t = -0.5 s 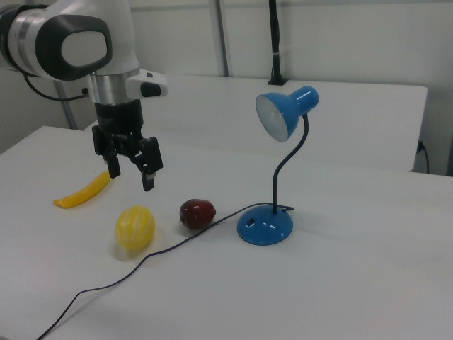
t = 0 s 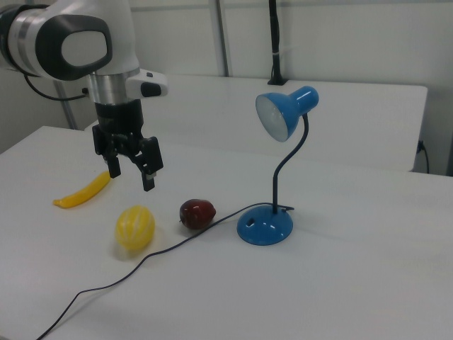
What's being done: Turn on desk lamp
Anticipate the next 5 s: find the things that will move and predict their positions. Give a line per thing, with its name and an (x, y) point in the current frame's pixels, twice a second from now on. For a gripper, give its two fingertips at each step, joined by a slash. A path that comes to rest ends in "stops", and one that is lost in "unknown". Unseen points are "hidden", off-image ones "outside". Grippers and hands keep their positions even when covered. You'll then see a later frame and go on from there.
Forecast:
gripper: (149, 188)/(118, 177) (151, 189)/(120, 177) (151, 190)/(122, 179) (139, 189)/(136, 188) (166, 182)/(165, 182) (207, 189)/(207, 189) (240, 206)/(240, 206) (253, 212)/(253, 212) stops

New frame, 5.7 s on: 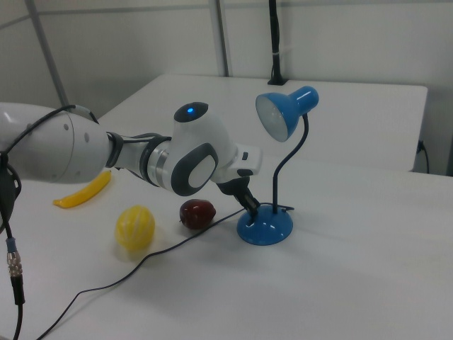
gripper: (255, 214)/(255, 214) (255, 215)/(255, 215) (255, 216)/(255, 216) (252, 220)/(252, 219) (253, 220)/(252, 220) (253, 220)/(252, 220) (253, 220)/(253, 220) (253, 221)/(253, 220) (253, 218)/(253, 218) (228, 206)/(228, 206) (150, 191)/(149, 190)

